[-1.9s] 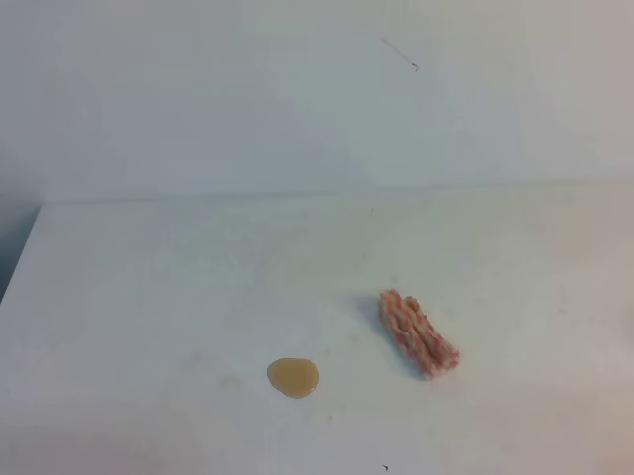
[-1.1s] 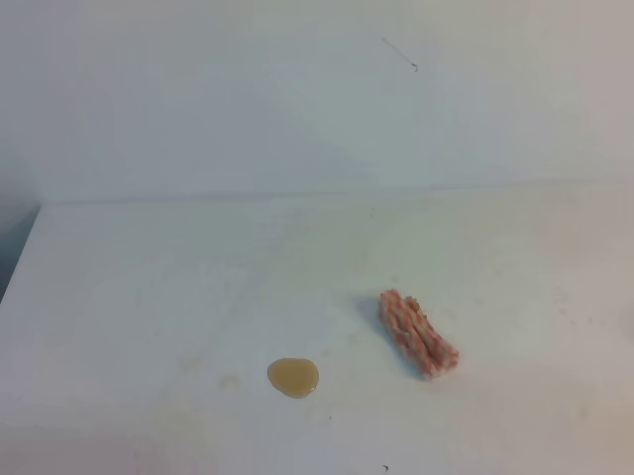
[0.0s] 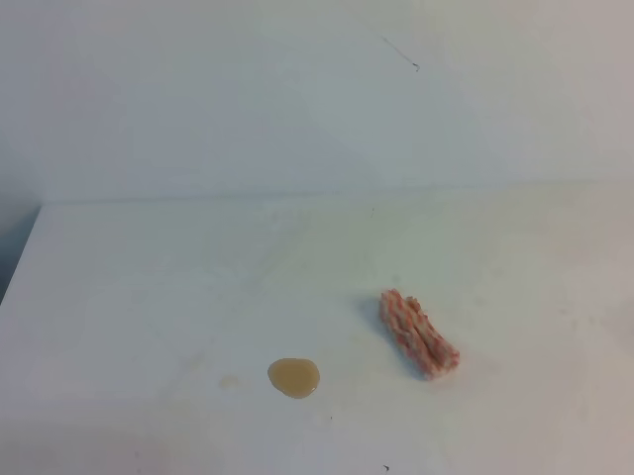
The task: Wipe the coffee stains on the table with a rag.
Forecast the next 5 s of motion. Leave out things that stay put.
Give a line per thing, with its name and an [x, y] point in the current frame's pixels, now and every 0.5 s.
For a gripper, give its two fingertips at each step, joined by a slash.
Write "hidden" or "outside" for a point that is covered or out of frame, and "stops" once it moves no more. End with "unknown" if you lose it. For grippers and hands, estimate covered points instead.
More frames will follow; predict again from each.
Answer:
orange and white rag: [417, 333] [417, 333] [417, 333] [417, 333] [417, 333] [417, 333] [417, 333] [390, 345] [281, 377] [279, 388] [278, 389]
robot's right gripper: outside outside outside outside [560, 305]/[571, 300] [434, 302]/[467, 285] [404, 336]/[431, 316] [400, 335]/[405, 332] [292, 345]/[293, 345] [263, 362]/[263, 362] [243, 388]/[268, 363]

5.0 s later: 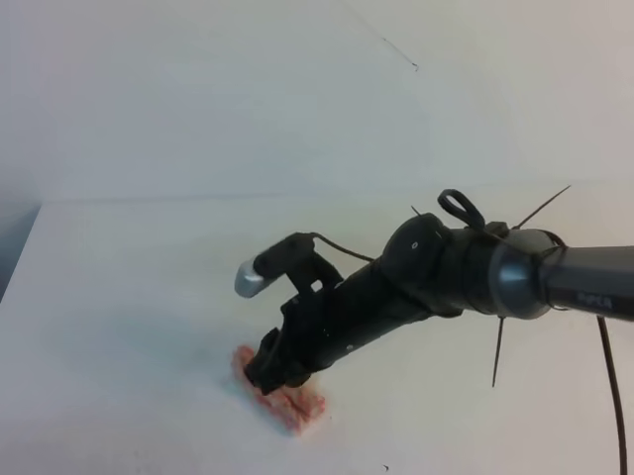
orange and white rag: [278, 389] [292, 381] [313, 358] [416, 308] [435, 308] [454, 308] stops
robot's right gripper: [243, 388]/[268, 363] [268, 412]/[298, 370] [296, 376]/[329, 346] [384, 328]/[423, 314] [445, 291]/[485, 276] [471, 247]/[504, 228] [559, 287]/[562, 285] outside outside outside outside

